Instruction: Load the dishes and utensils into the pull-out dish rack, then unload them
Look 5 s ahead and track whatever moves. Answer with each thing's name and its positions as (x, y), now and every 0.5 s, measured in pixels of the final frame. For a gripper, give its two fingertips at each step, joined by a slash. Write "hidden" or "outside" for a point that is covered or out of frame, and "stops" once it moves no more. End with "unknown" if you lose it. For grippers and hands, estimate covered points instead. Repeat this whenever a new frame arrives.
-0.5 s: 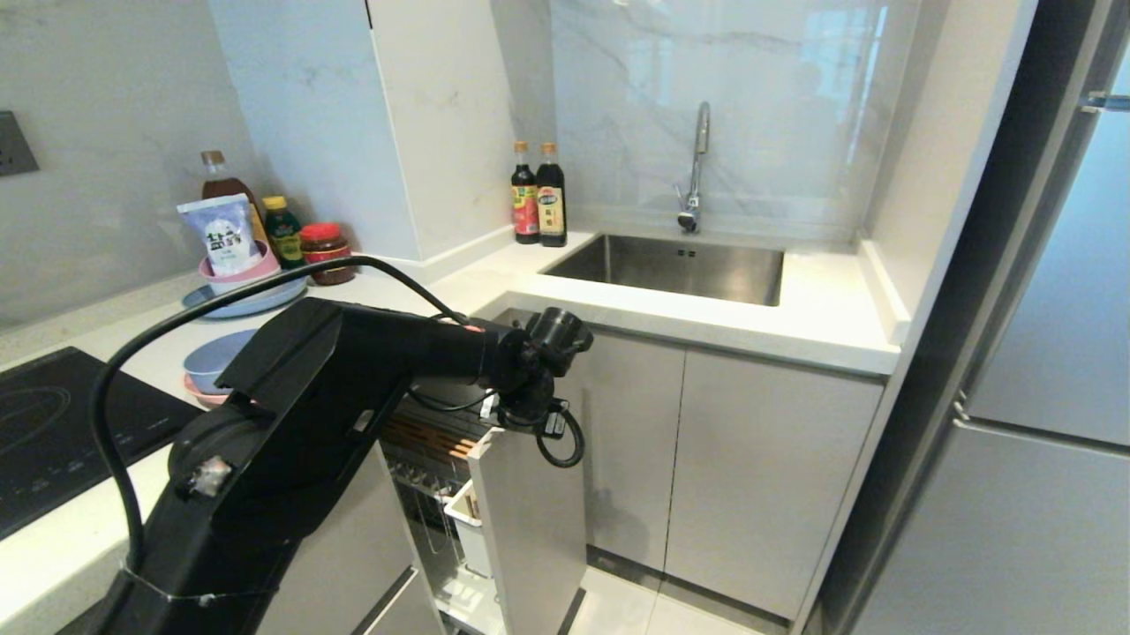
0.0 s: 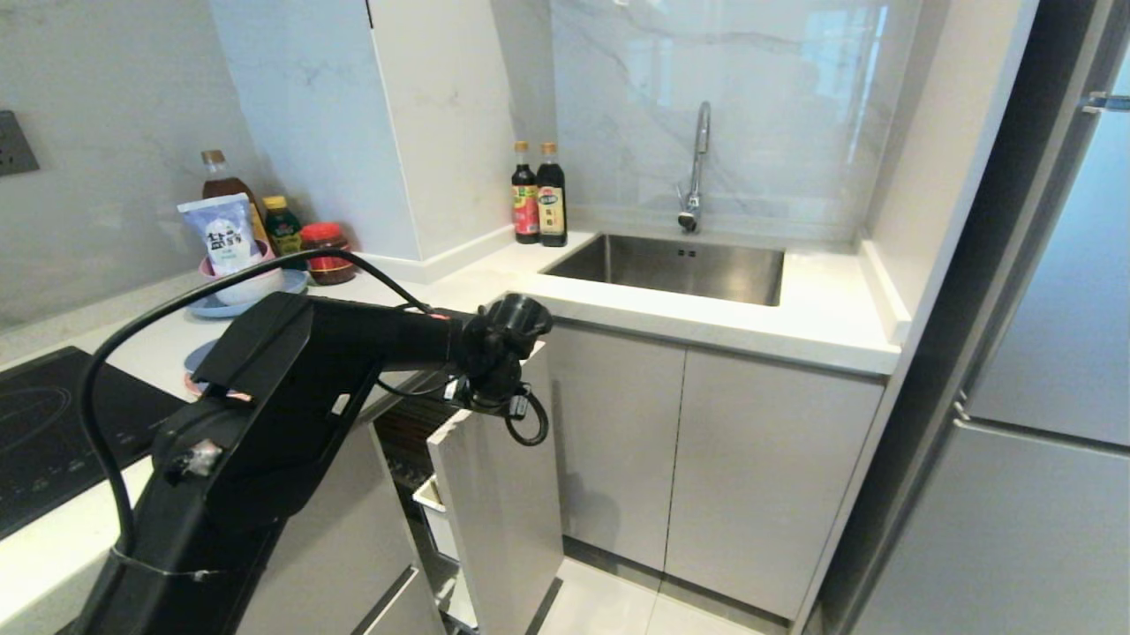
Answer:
grey pull-out dish rack drawer: (473, 490) (462, 482) (450, 473) stops
robot's left gripper: (481, 406)/(482, 406) (447, 394)/(448, 395) (444, 396)/(445, 396) (443, 394)/(444, 394) (436, 336)/(438, 336) (377, 241)/(379, 241) (88, 146)/(91, 146) outside outside outside outside

